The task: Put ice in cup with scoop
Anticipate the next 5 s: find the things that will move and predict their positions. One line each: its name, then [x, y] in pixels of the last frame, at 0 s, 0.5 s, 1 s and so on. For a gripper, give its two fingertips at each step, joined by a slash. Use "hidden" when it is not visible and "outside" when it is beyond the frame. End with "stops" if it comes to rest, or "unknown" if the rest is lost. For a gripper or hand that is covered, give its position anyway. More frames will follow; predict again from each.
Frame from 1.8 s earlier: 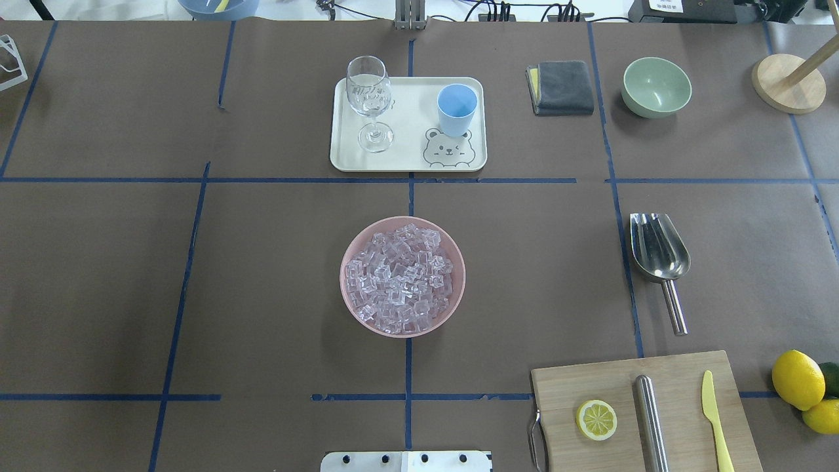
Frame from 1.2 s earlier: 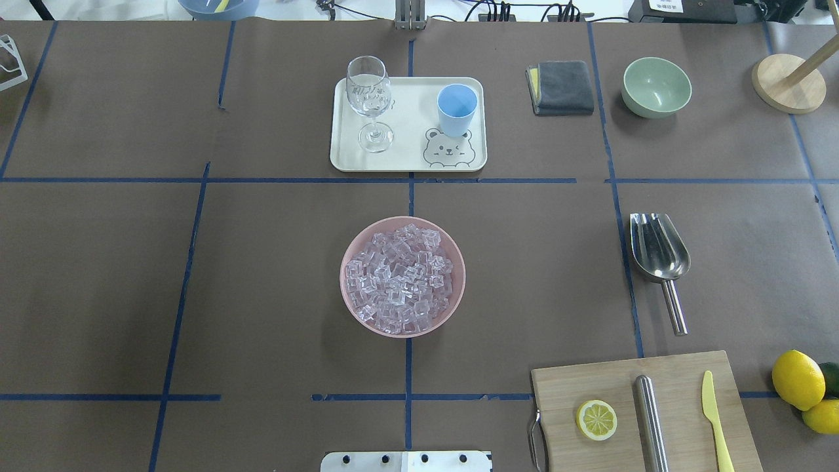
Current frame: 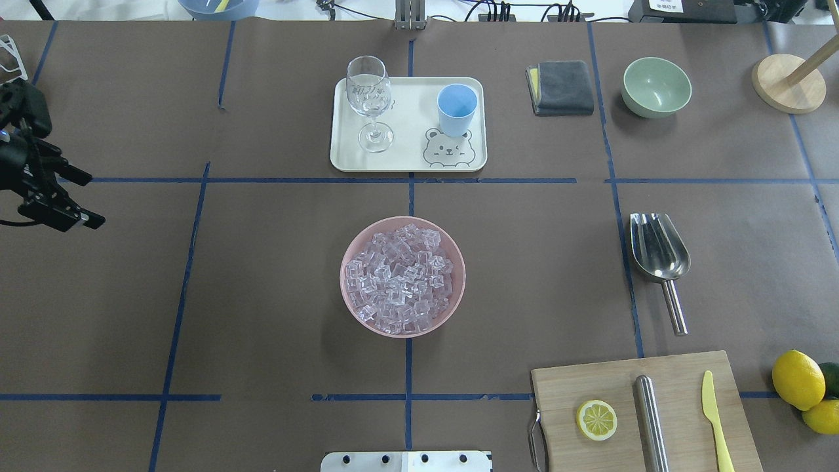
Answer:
robot's left gripper: [131, 200]/[134, 243] [275, 235]/[272, 283] [314, 254]/[314, 303] [321, 261]/[320, 310] stops
robot's right gripper: outside outside [808, 230]/outside [756, 244]/[801, 240] [722, 280]/[771, 273] [688, 305]/[739, 298] [658, 320]/[710, 314] [641, 320]/[689, 319] [642, 316]/[685, 315] [644, 321]/[683, 320] [655, 320]/[671, 319]

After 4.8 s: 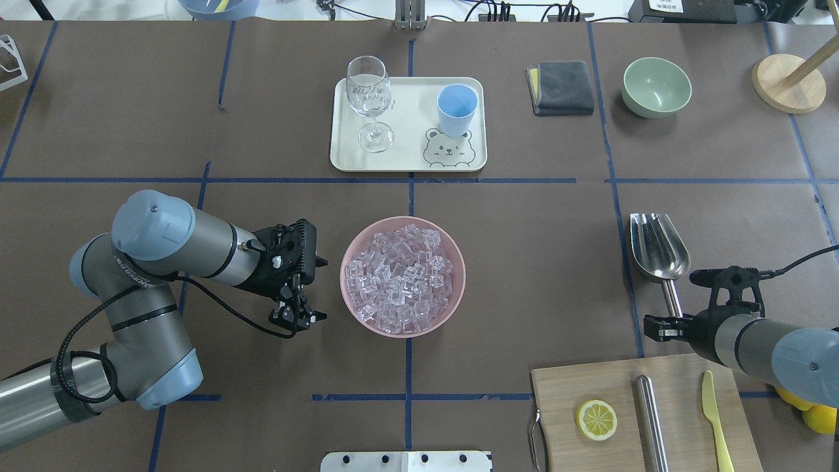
metal scoop: [662, 260] [656, 258] [626, 256] [591, 266] [547, 271] [497, 268] [474, 286] [471, 305] [470, 316] [464, 309] [457, 294]
robot's right gripper: [648, 321]/[676, 320] [667, 319]/[678, 317] [660, 315]/[671, 310] [622, 328]/[631, 320] [601, 333]/[609, 324] [546, 323]/[554, 313] [535, 335]/[543, 322] [536, 338]/[542, 324] [535, 338]/[539, 324] [532, 325]/[537, 311] [528, 309]/[533, 295]

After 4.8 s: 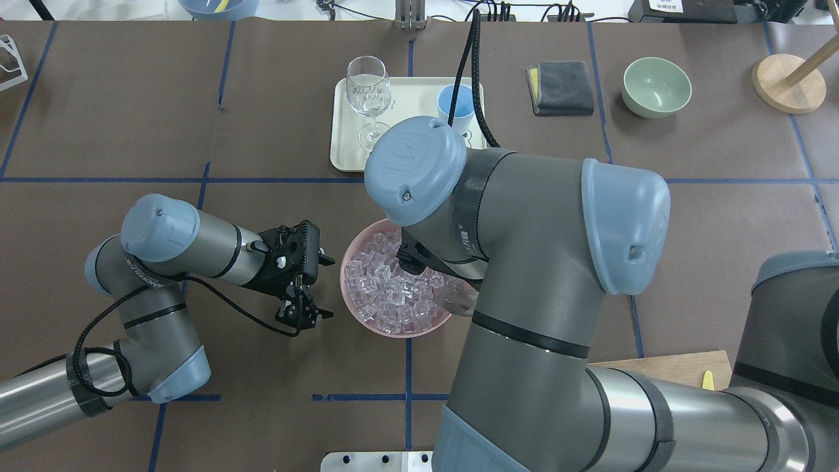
metal scoop: [461, 299] [449, 289] [437, 287] [428, 289] [424, 291] [426, 291] [428, 293] [432, 296] [431, 290] [427, 280] [428, 278]
pink bowl of ice: [402, 277] [402, 277] [402, 277] [402, 277] [403, 277] [407, 277] [410, 279] [420, 282] [417, 278] [406, 274] [400, 275]
small heap of clear ice cubes: [416, 279] [413, 279] [405, 280] [399, 281] [395, 282] [396, 282] [400, 283] [411, 286] [413, 285] [412, 277] [413, 275]
robot's right gripper: [532, 311]/[537, 297] [519, 307]/[524, 293] [507, 309]/[512, 295] [497, 313]/[501, 301] [497, 313]/[501, 300] [503, 313]/[507, 301] [504, 316]/[507, 304] [505, 324]/[508, 313] [503, 320]/[506, 309] [493, 310]/[496, 299] [495, 307]/[498, 296]

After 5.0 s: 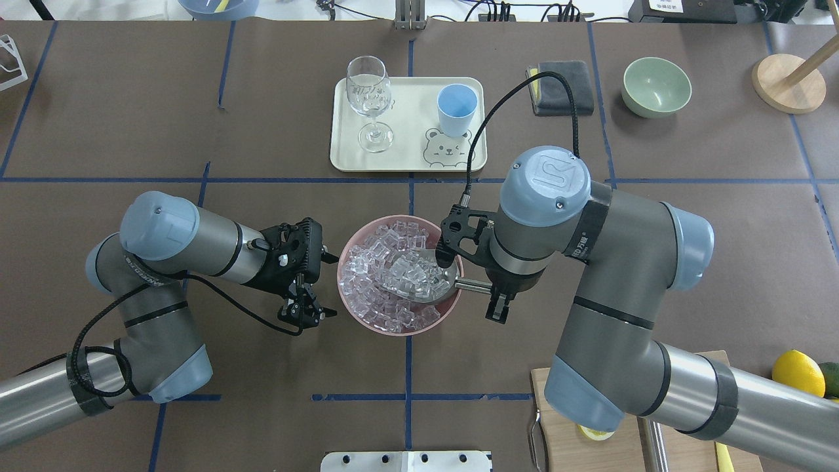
metal scoop: [427, 278] [430, 277] [432, 277] [433, 278] [439, 275] [443, 269] [444, 272] [446, 271] [448, 266] [449, 246] [456, 217]
small heap of clear ice cubes: [413, 275] [414, 274] [416, 274] [418, 274] [419, 270] [419, 262] [418, 263] [420, 259] [421, 252] [422, 231] [432, 201]
robot's right gripper: [494, 307]/[497, 296] [491, 307]/[495, 296] [485, 306]/[490, 295] [485, 306]/[490, 295] [489, 303]/[494, 292] [491, 297]/[497, 286] [491, 311]/[496, 301] [492, 309]/[498, 299] [490, 304]/[497, 295] [488, 291]/[495, 282] [491, 263]/[499, 255]

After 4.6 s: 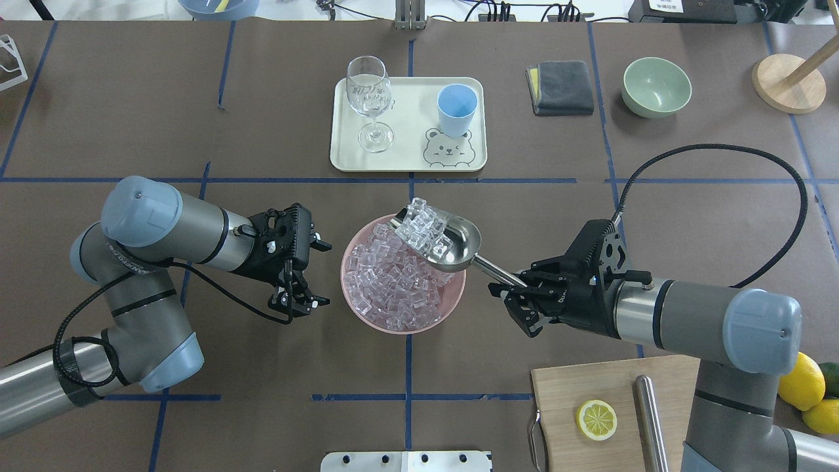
metal scoop: [450, 244] [457, 213] [464, 181] [470, 124] [476, 120] [489, 123] [497, 126] [499, 127] [524, 128] [570, 128] [649, 138]
small heap of clear ice cubes: [422, 228] [433, 198] [444, 165] [454, 108] [461, 105] [472, 108] [470, 108] [458, 106] stops
robot's right gripper: [489, 288]/[496, 279] [491, 260]/[500, 252] [493, 215]/[503, 209] [490, 171]/[501, 166] [500, 166]/[510, 162] [510, 163]/[521, 159] [515, 163]/[526, 160] [513, 160]/[525, 156] [524, 158]/[536, 155] [581, 169]/[594, 166] [658, 183]/[670, 182]

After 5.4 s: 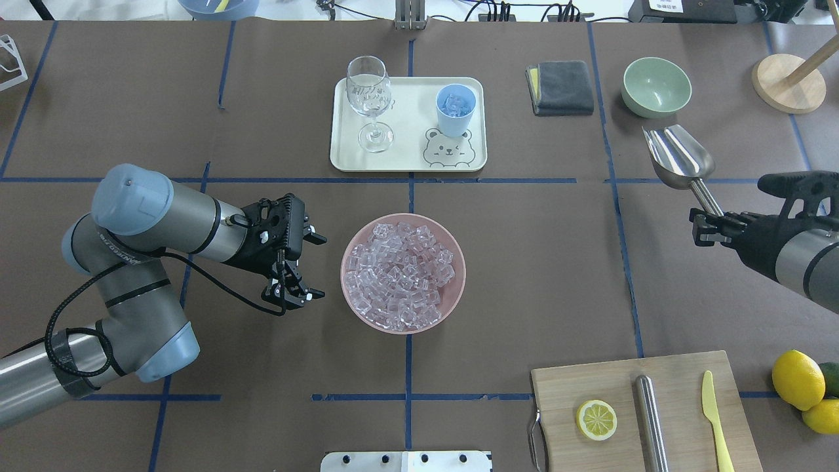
metal scoop: [683, 167] [684, 196] [682, 215] [680, 232] [679, 244] stops
robot's left gripper: [321, 245]/[318, 294] [320, 244]/[318, 293] [320, 243]/[318, 292] [321, 243]/[318, 293] [322, 244]/[319, 293] [321, 244]/[318, 294] [312, 240]/[309, 288] [265, 210]/[264, 258] [174, 180]/[176, 228] [79, 151]/[89, 199] [13, 118]/[38, 165]
robot's right gripper: [689, 216]/[701, 215] [684, 256]/[696, 255] [680, 275]/[691, 274] [676, 288]/[687, 287] [676, 292]/[687, 291] [675, 293]/[687, 293] [660, 297]/[699, 296] [651, 301]/[700, 296] [655, 297]/[705, 289] [660, 283]/[711, 275] [675, 258]/[726, 247]

